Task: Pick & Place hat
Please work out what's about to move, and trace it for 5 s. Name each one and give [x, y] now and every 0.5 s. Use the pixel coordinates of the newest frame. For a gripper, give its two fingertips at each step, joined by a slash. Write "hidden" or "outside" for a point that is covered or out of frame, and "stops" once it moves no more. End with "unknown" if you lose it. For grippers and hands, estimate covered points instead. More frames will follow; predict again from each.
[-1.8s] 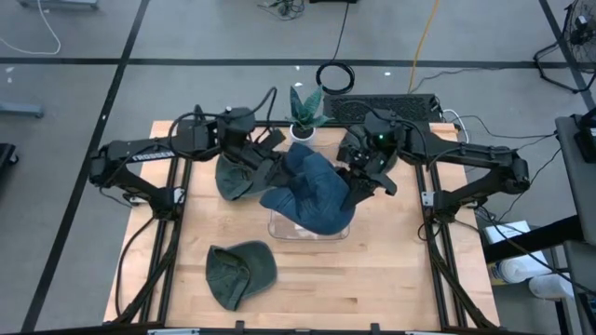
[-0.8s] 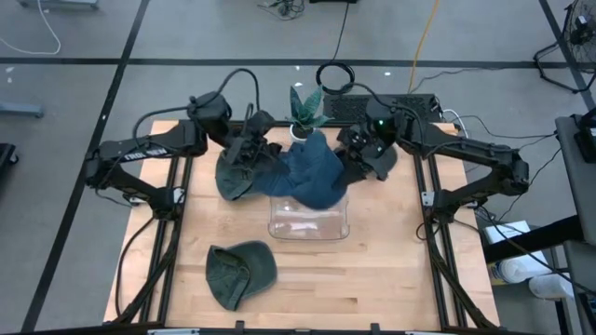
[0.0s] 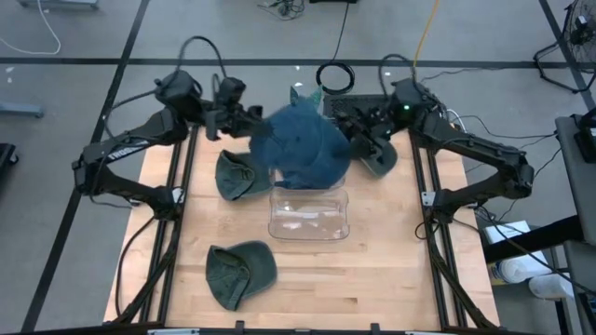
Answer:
blue denim cap: [301, 143] [223, 127] [222, 126] [258, 137] [281, 145] [304, 156] [306, 159] [306, 161] stops
robot's left gripper: [273, 129]/[272, 130] [224, 96]/[223, 96] [214, 106]/[214, 108] [255, 116]/[254, 117] [286, 120]/[286, 121] [309, 131]/[309, 132] [320, 137]/[320, 138] [319, 140]/[319, 141] [320, 136]/[321, 136] [326, 151]/[326, 152] [301, 163]/[302, 163]
robot's right gripper: [333, 154]/[327, 148] [342, 112]/[337, 104] [353, 111]/[348, 99] [353, 111]/[348, 99] [353, 111]/[348, 99] [357, 109]/[351, 97] [359, 112]/[351, 99] [359, 114]/[352, 101] [359, 114]/[352, 101] [359, 121]/[351, 108] [358, 123]/[350, 110]

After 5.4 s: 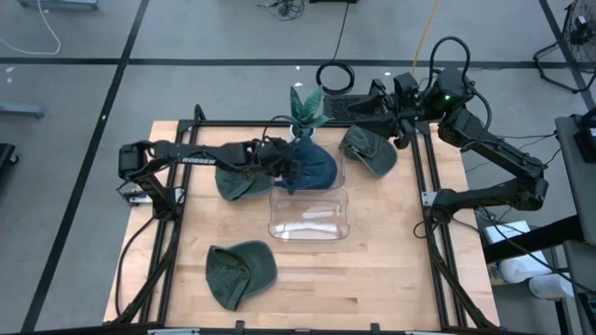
robot's left gripper: [292, 167]/[293, 168] [288, 161]/[299, 163] [303, 153]/[311, 160] [317, 161]/[320, 165] [303, 165]/[303, 165] [293, 178]/[293, 178] [297, 176]/[298, 176] [293, 159]/[299, 166] [280, 151]/[280, 164] [261, 147]/[253, 162] [260, 147]/[252, 163]
robot's right gripper: [356, 122]/[349, 109] [356, 122]/[349, 109] [356, 122]/[349, 109] [355, 123]/[348, 111] [354, 124]/[347, 112] [347, 130]/[341, 120] [347, 129]/[340, 118] [349, 126]/[342, 116] [351, 127]/[344, 116] [355, 139]/[359, 125] [361, 148]/[371, 134]

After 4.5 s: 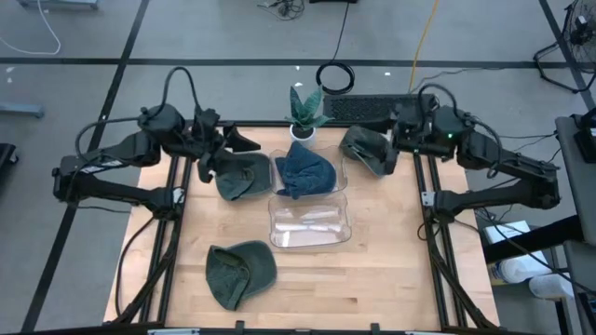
dark green cap: [368, 150] [368, 149] [367, 149] [367, 148] [367, 147] [367, 147] [367, 147] [367, 147] [365, 145] [369, 141] [370, 129]
robot's right gripper: [355, 139]/[359, 125] [361, 148]/[371, 134] [363, 150]/[374, 137] [368, 153]/[379, 141] [366, 166]/[377, 157] [363, 164]/[374, 155] [361, 175]/[371, 166] [361, 170]/[368, 162] [367, 162]/[367, 162] [378, 157]/[378, 157] [383, 148]/[383, 148]

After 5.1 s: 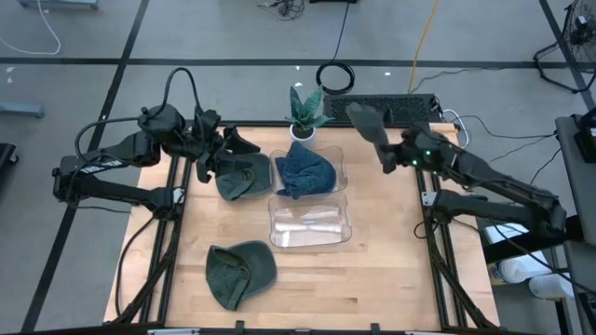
dark green cap: [370, 127] [374, 105] [374, 86] [356, 82] [316, 98] [295, 143] [294, 180] [297, 191] [302, 199] [304, 203] [303, 198]
robot's left gripper: [260, 150]/[252, 164] [260, 150]/[252, 164] [260, 136]/[257, 142] [263, 127]/[260, 126] [263, 124]/[255, 127] [261, 129]/[250, 139] [259, 148]/[243, 156] [264, 161]/[252, 172] [285, 176]/[274, 190] [284, 192]/[274, 203] [279, 195]/[278, 196]
robot's right gripper: [381, 145]/[381, 145] [382, 126]/[382, 126] [383, 113]/[383, 113] [360, 115]/[360, 115] [332, 127]/[332, 127] [320, 161]/[320, 161] [326, 191]/[326, 191] [329, 196]/[329, 196] [332, 200]/[332, 200] stops

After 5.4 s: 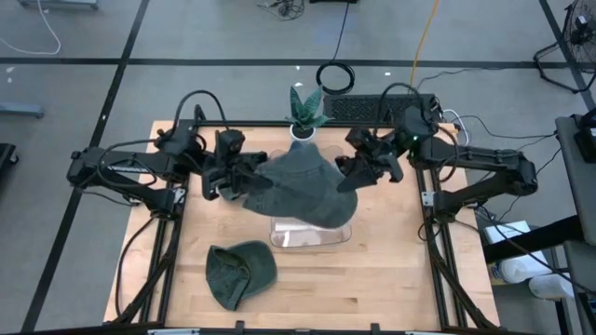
dark green cap: [302, 188] [304, 174] [294, 183] [276, 196] [298, 202] [304, 207] [305, 212] [306, 215] stops
robot's left gripper: [272, 185]/[272, 185] [269, 192]/[268, 193] [274, 187]/[273, 187] [278, 189]/[278, 190] [308, 196]/[308, 197] [321, 210]/[321, 210] [316, 207]/[316, 208] [319, 211]/[320, 211] [321, 220]/[321, 220] [314, 224]/[314, 224] [315, 216]/[317, 217]
robot's right gripper: [339, 189]/[338, 189] [351, 169]/[348, 169] [361, 156]/[349, 157] [376, 122]/[364, 117] [403, 109]/[390, 97] [409, 111]/[396, 98] [410, 112]/[397, 98] [410, 112]/[397, 98] [410, 117]/[397, 103] [405, 118]/[393, 104] [406, 121]/[393, 107]

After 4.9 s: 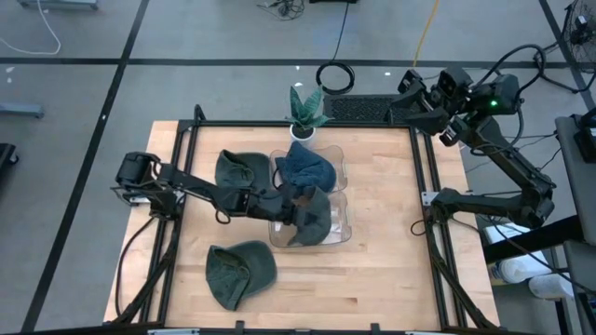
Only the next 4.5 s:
robot's left gripper: [315, 218]/[316, 219] [304, 213]/[312, 214] [295, 198]/[303, 199] [307, 194]/[315, 198] [323, 209]/[333, 214] [297, 210]/[311, 215] [289, 212]/[303, 216] [287, 217]/[301, 222] [284, 216]/[299, 220] [298, 209]/[311, 216]

